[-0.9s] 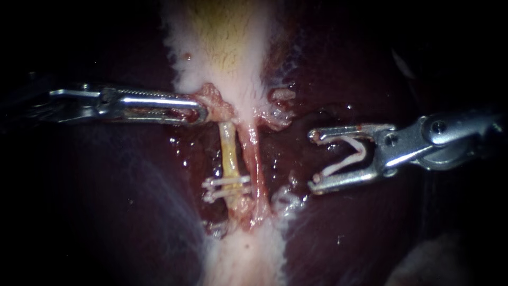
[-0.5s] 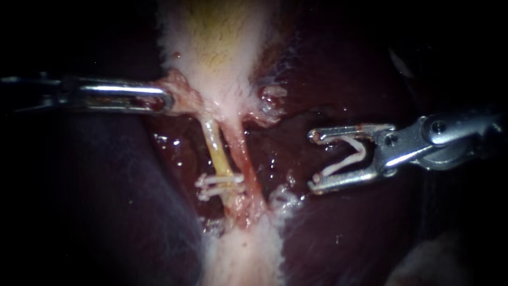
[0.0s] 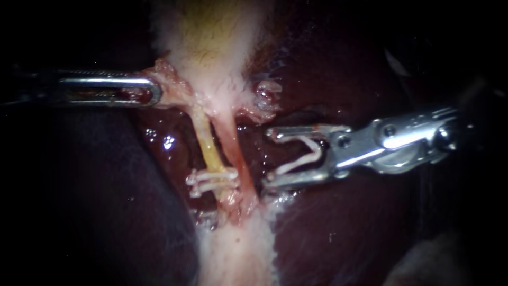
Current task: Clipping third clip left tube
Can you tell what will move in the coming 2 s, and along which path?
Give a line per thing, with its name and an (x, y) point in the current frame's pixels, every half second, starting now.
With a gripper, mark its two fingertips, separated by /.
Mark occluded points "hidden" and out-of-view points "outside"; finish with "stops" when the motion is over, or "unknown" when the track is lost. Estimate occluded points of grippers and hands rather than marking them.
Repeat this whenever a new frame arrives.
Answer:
white surgical clip: (298, 153) (240, 148) (227, 142) (213, 136) (202, 132)
right gripper: (266, 133)/(264, 184) (214, 130)/(203, 180) (202, 126)/(190, 172) (191, 121)/(177, 165) (182, 118)/(167, 159)

